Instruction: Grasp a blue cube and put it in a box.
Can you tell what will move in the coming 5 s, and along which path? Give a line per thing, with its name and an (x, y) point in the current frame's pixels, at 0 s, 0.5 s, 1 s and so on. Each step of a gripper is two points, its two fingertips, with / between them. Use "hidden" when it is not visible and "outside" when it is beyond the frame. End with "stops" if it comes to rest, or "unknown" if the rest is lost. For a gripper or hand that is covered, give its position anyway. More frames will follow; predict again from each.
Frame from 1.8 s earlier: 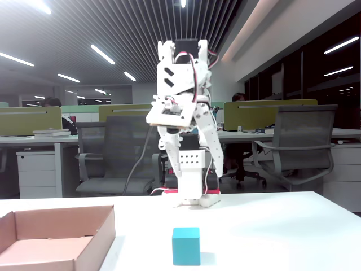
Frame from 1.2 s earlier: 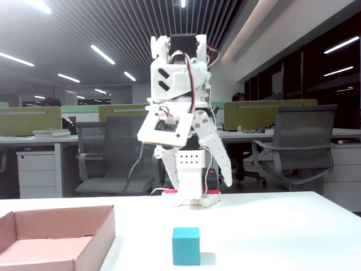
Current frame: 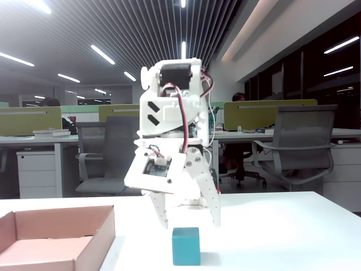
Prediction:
white robot gripper: (166, 228)/(218, 226) (167, 237)/(215, 236) (169, 243)/(213, 244) (172, 243)/(210, 246) (173, 243)/(207, 246) (170, 233)/(201, 235) (169, 231)/(206, 233) (169, 236)/(208, 239) (170, 237)/(205, 241) (170, 237)/(202, 241) (166, 233)/(198, 237)

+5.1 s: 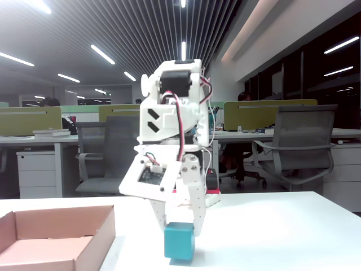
blue cube: (179, 241) (168, 213) (138, 195) (95, 201) (53, 208) (47, 223) (47, 239) (47, 245) stops
white robot gripper: (165, 232)/(197, 236) (153, 204)/(186, 208) (124, 186)/(153, 191) (87, 193)/(105, 199) (50, 200)/(58, 206) (46, 218)/(54, 226) (47, 238)/(57, 249) (50, 244)/(62, 256) (48, 211)/(59, 218) (52, 181)/(64, 184) (70, 165)/(85, 166)

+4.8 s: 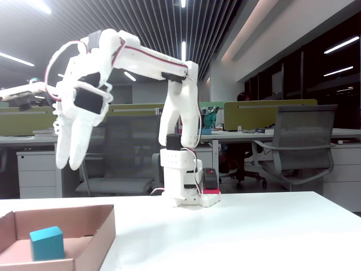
white robot gripper: (60, 168)/(74, 170) (84, 160)/(103, 160) (105, 156)/(128, 154) (116, 161)/(141, 160) (120, 166)/(144, 166) (119, 173)/(144, 174) (136, 186)/(170, 190) (153, 196)/(192, 201) (165, 203)/(204, 206) (177, 210)/(216, 211) (179, 211)/(217, 211)

